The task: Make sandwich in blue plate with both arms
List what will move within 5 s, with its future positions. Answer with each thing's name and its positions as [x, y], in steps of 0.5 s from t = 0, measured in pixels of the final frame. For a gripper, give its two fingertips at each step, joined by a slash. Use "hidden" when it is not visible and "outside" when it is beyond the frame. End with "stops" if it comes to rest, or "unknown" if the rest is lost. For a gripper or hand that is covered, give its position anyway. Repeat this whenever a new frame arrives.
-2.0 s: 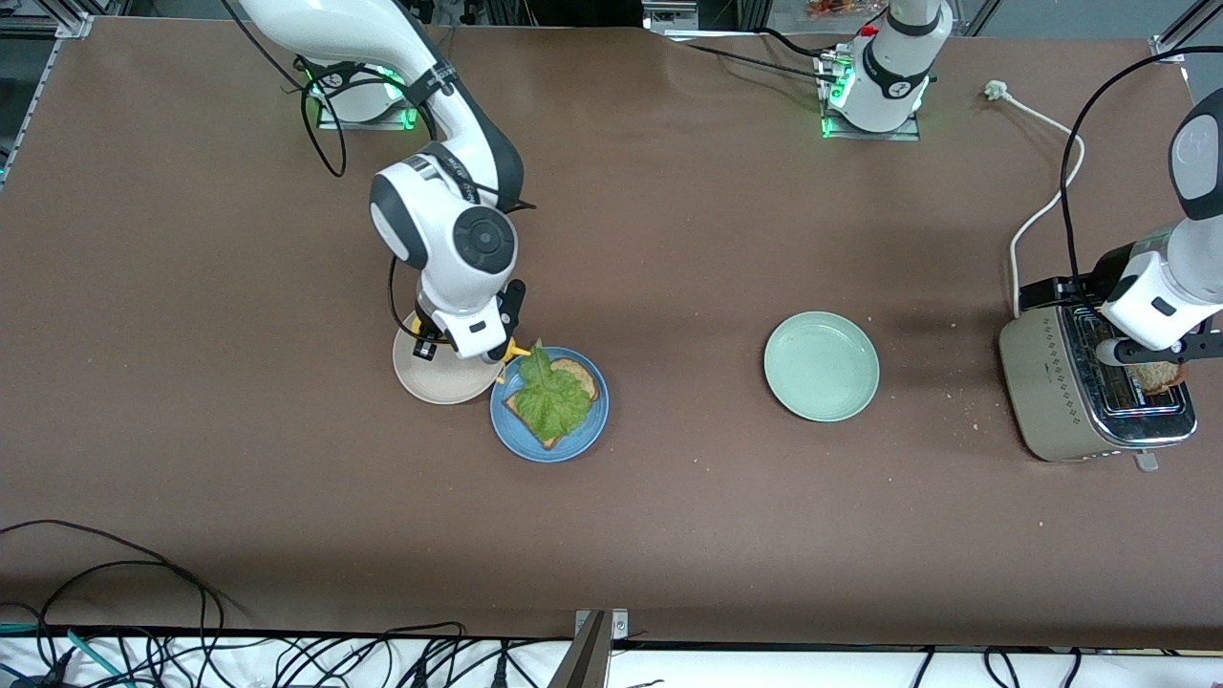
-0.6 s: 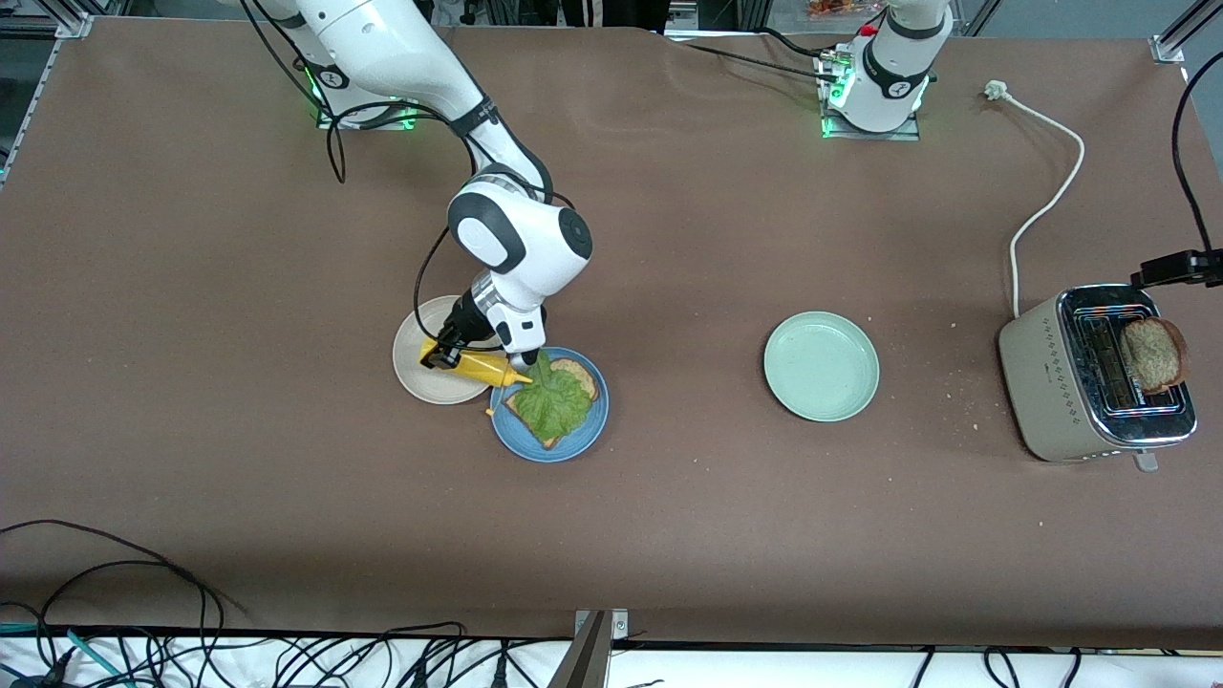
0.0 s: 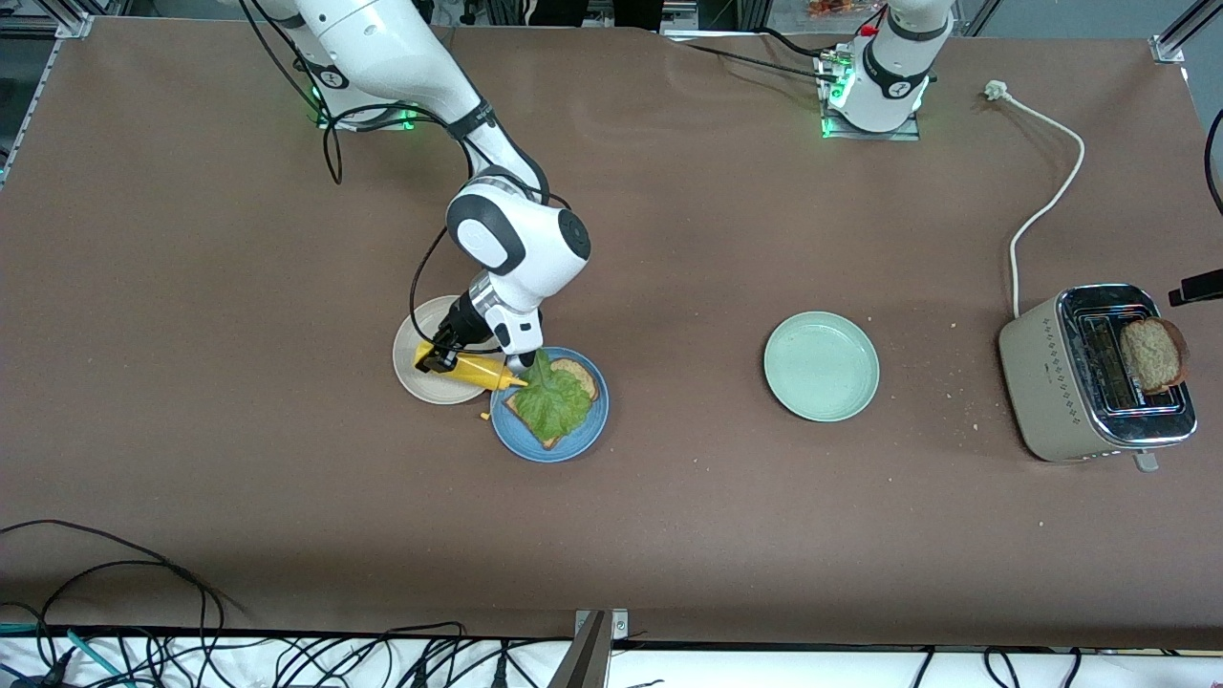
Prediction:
yellow mustard bottle: [470, 371] [471, 368] [473, 366] [470, 363] [403, 365] [357, 364] [334, 357] [350, 358] stops
bread slice: [1150, 355] [1150, 355] [1150, 355] [1151, 355] [1170, 330] [1158, 291] [978, 291] [799, 336] [635, 364] [579, 387] [563, 394]
robot's left gripper: [1176, 299]/outside [1161, 329]/[1221, 329] [1146, 341]/[1201, 341] [1151, 344]/[1171, 344] [1196, 325]/[1204, 325] outside [1009, 267]/[1014, 265] [816, 318]/[820, 315] [639, 343]/[642, 341] [585, 365]/[588, 363] [557, 382]/[560, 379]
robot's right gripper: [419, 369]/[424, 357] [418, 370]/[423, 358] [417, 361]/[425, 347] [413, 350]/[420, 334] [372, 361]/[376, 345] [355, 361]/[354, 345] [357, 364]/[354, 348] [378, 367]/[374, 352] [377, 375]/[374, 362] [370, 393]/[363, 358] [342, 407]/[334, 360]

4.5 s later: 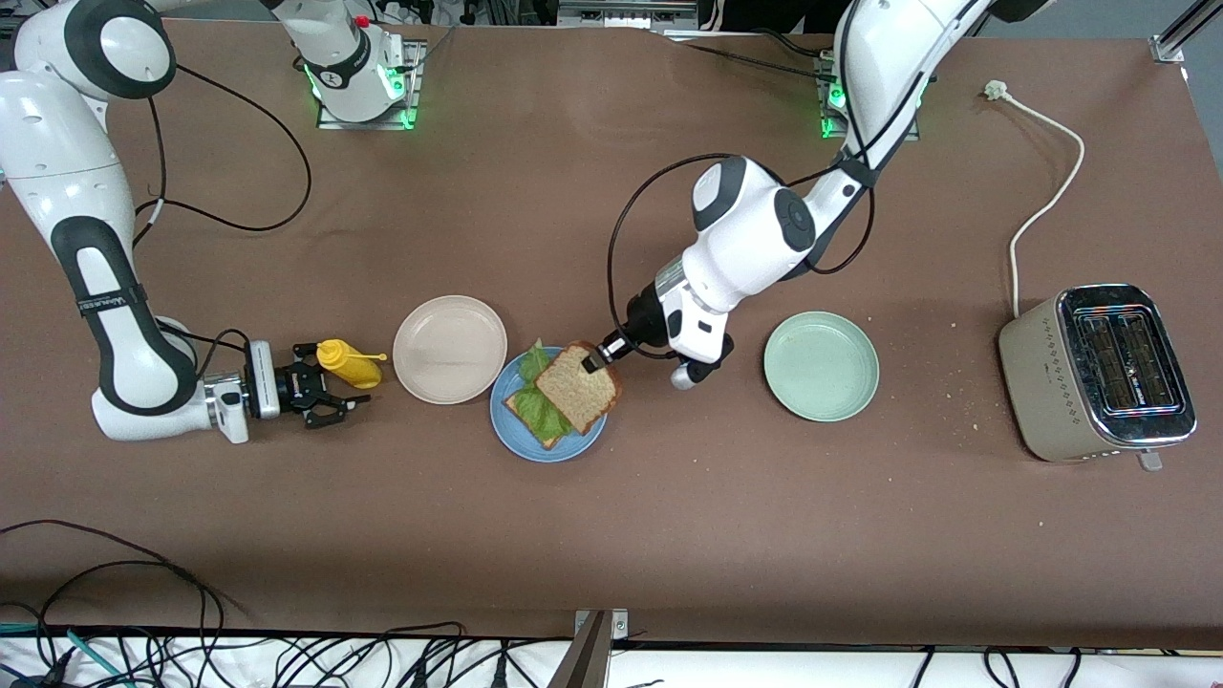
bread slice: [577, 388] [562, 394] [547, 400] [540, 403] [541, 402] [543, 397] stops
robot's left gripper: [584, 366]/[587, 364] [556, 383]/[559, 380] [546, 388]/[550, 385] [543, 381]/[546, 379] [554, 373]/[557, 370] [556, 362]/[559, 359] [548, 369]/[572, 348] [564, 368]/[595, 339] [639, 369]/[680, 337] [809, 349]/[862, 321] [920, 324]/[984, 307]
robot's right gripper: [369, 394]/[361, 358] [341, 407]/[333, 360] [299, 414]/[291, 365] [252, 417]/[254, 362] [209, 403]/[233, 349] [201, 368]/[244, 331] [183, 352]/[247, 337] [152, 334]/[224, 326] [155, 323]/[226, 320] [145, 323]/[216, 319] [141, 316]/[214, 313]

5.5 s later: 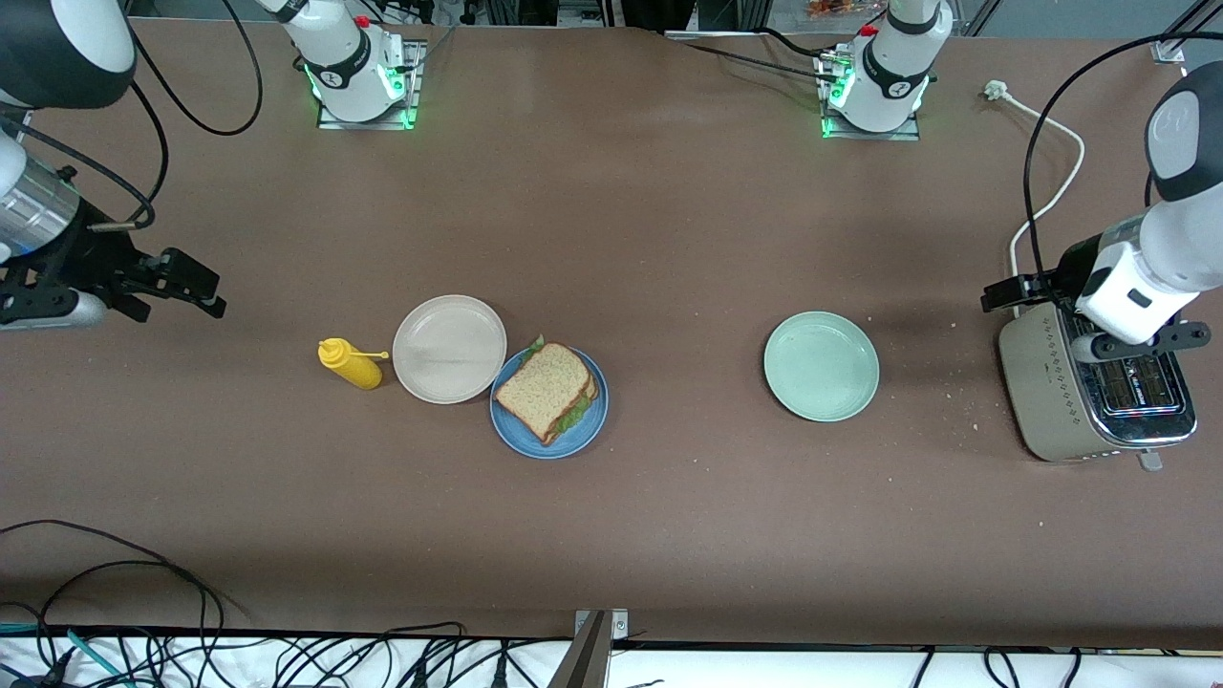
robot's left gripper: [985, 303]/[1049, 294] [981, 293]/[1046, 289] [981, 293]/[1047, 291] [981, 292]/[1047, 293] [981, 292]/[1047, 293] [981, 292]/[1047, 293] [981, 292]/[1047, 293] [981, 292]/[1047, 293] [982, 292]/[1047, 293] [992, 290]/[1060, 291] [1017, 262]/[1090, 264]
robot's right gripper: [148, 315]/[218, 311] [134, 298]/[202, 295] [120, 303]/[197, 300] [95, 297]/[175, 295] stops

